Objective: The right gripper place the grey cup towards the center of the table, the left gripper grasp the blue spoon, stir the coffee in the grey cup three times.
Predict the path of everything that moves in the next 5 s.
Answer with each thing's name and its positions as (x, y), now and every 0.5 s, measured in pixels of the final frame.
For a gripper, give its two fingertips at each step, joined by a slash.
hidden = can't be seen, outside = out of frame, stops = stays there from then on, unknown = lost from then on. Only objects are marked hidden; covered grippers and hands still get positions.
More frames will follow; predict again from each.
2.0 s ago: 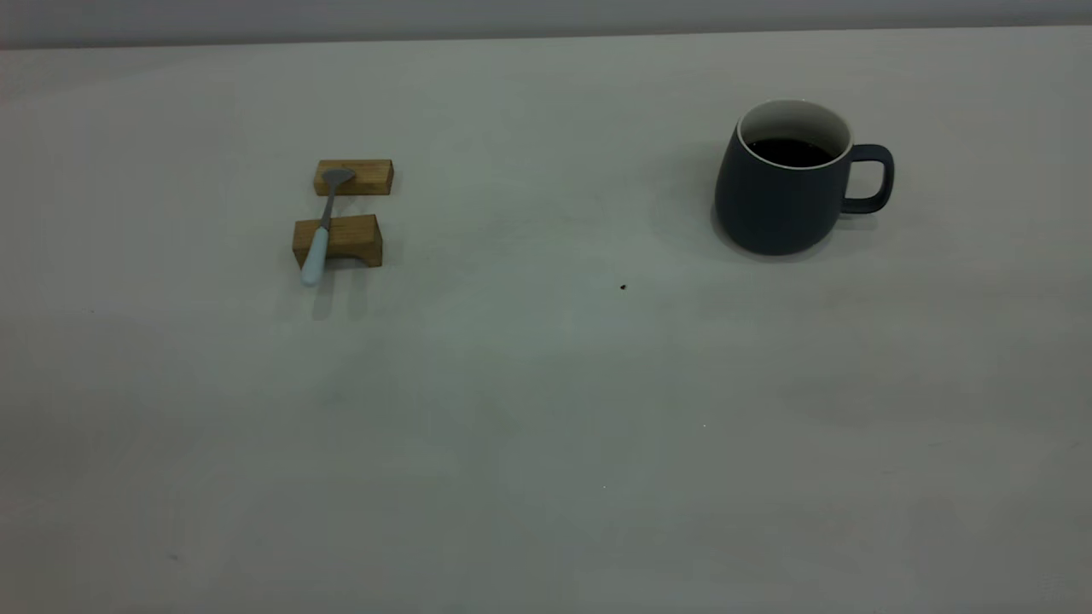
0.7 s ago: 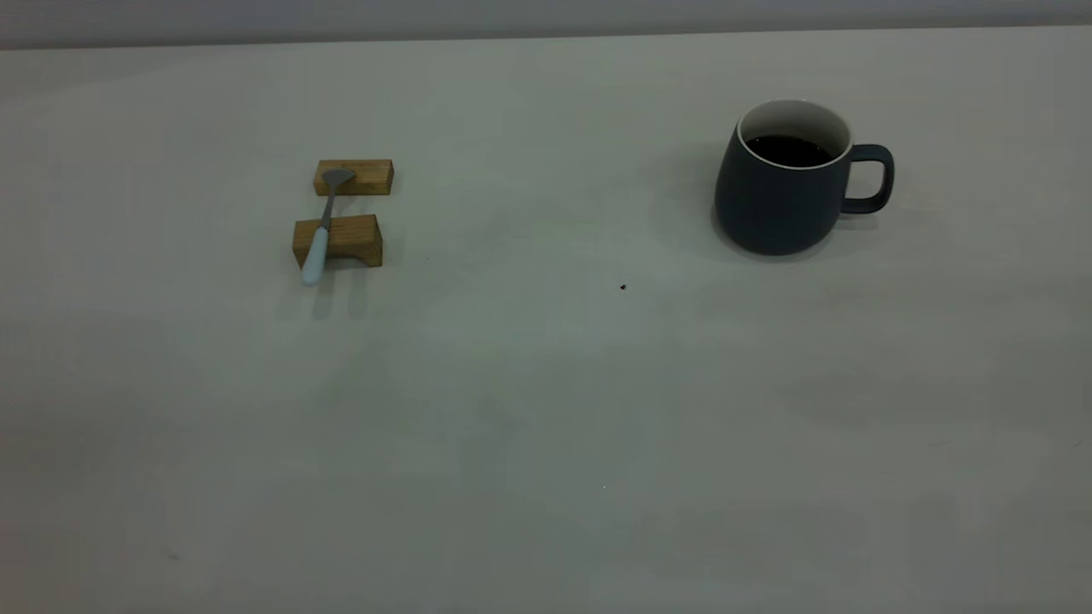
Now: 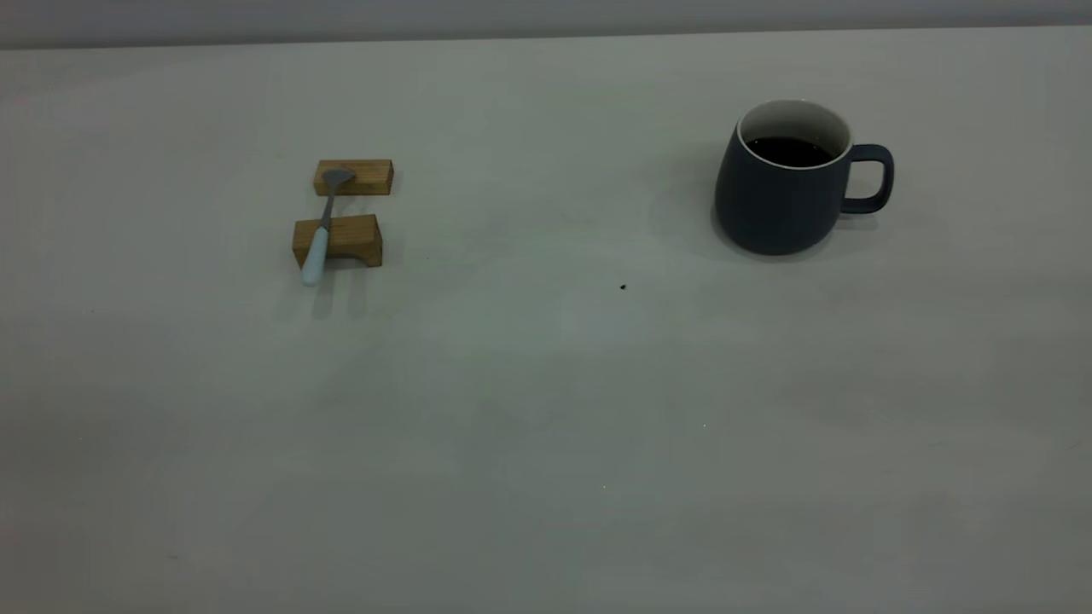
dark grey cup of coffee: (793, 177) (793, 177) (793, 177) (793, 177) (768, 176) (727, 173) (683, 172) (628, 180) (572, 188) (555, 191) (555, 191)
right gripper: outside outside outside (904, 174)/(898, 111) (862, 182)/(857, 123) (796, 195)/(795, 142) (734, 194)/(734, 148) (685, 148)/(676, 113) (637, 102)/(619, 78) outside outside

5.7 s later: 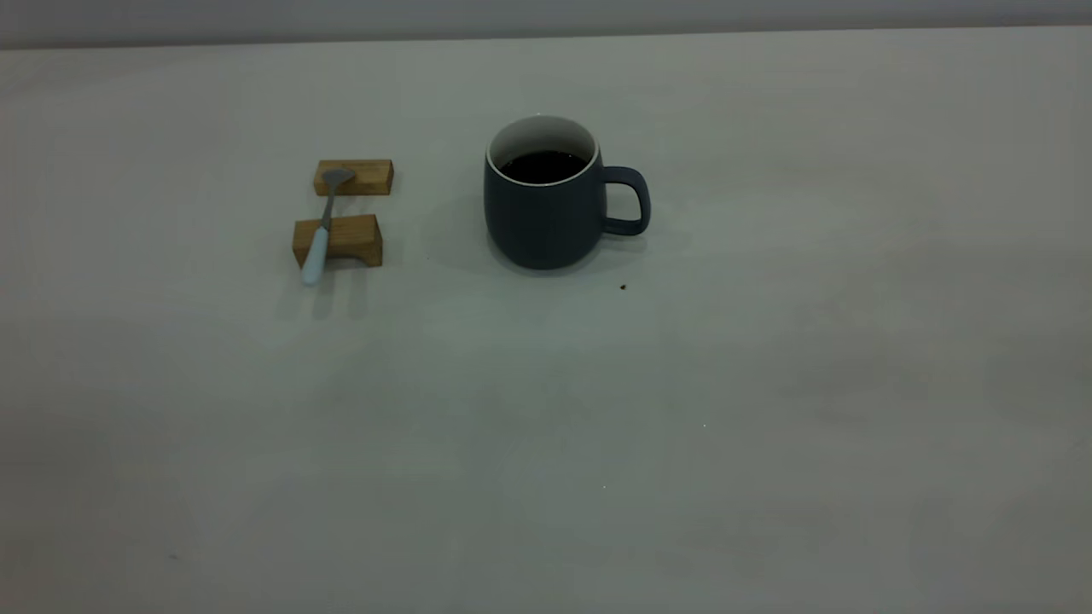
blue-handled spoon: (324, 227) (324, 227) (324, 227) (324, 227) (324, 227) (324, 227) (324, 227) (324, 227) (324, 227) (323, 193) (320, 135)
left gripper: outside outside outside outside outside (29, 184)/(125, 169) (152, 215)/(239, 203) (256, 255)/(332, 245) (278, 286)/(344, 275) (291, 252)/(344, 246) (300, 174)/(341, 176)

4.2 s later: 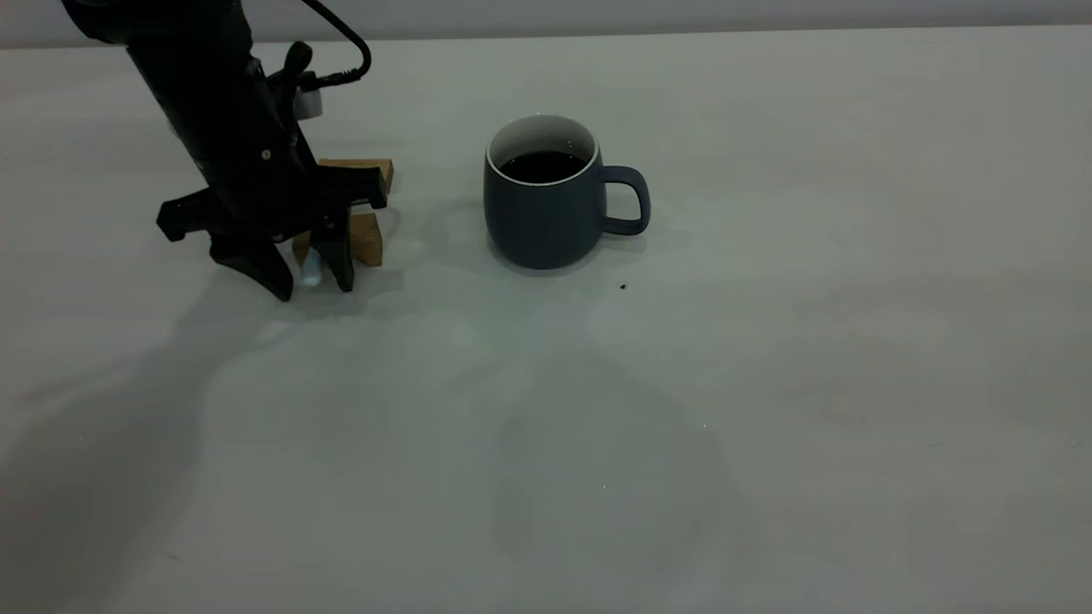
blue-handled spoon: (324, 227) (322, 170) (319, 113) hidden (479, 7) (520, 4) (558, 13) (562, 47) (561, 105) (541, 100) (577, 130)
left gripper: (285, 298)/(346, 288) (294, 221)/(343, 218) (304, 143)/(340, 148) outside outside outside outside (597, 2)/(594, 0) (595, 76)/(599, 58) (573, 73)/(578, 54) (611, 103)/(616, 82)

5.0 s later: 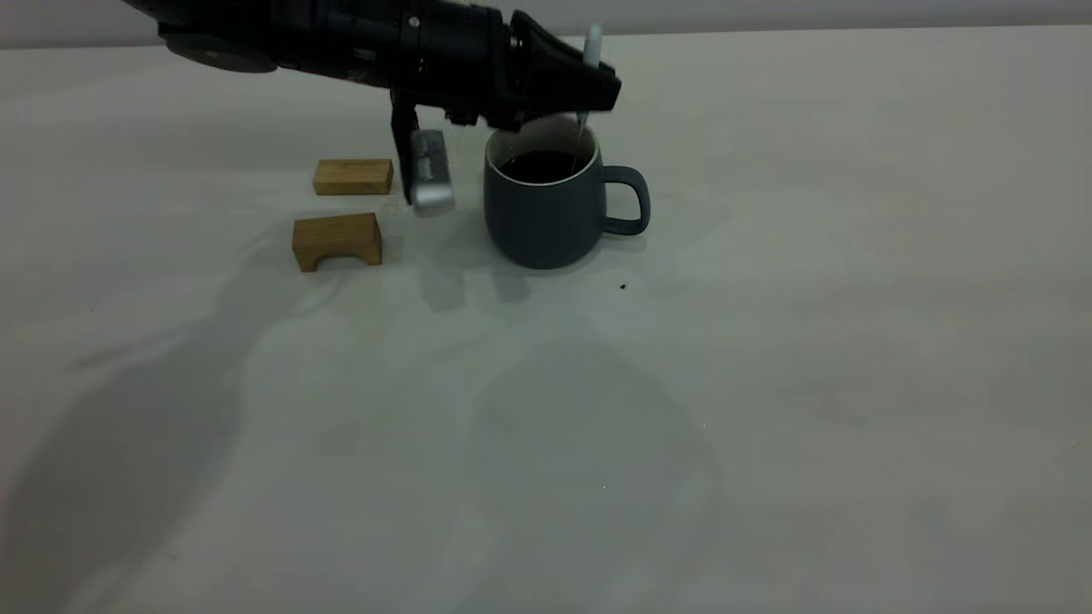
blue-handled spoon: (578, 130) (561, 133) (543, 137) (537, 140) (539, 143) (543, 145) (552, 143) (561, 142) stops
left gripper: (613, 102)/(618, 82) (594, 106)/(598, 85) (576, 109)/(579, 88) (569, 114)/(573, 92) (570, 120)/(575, 98) (572, 125)/(577, 102) outside outside outside outside outside

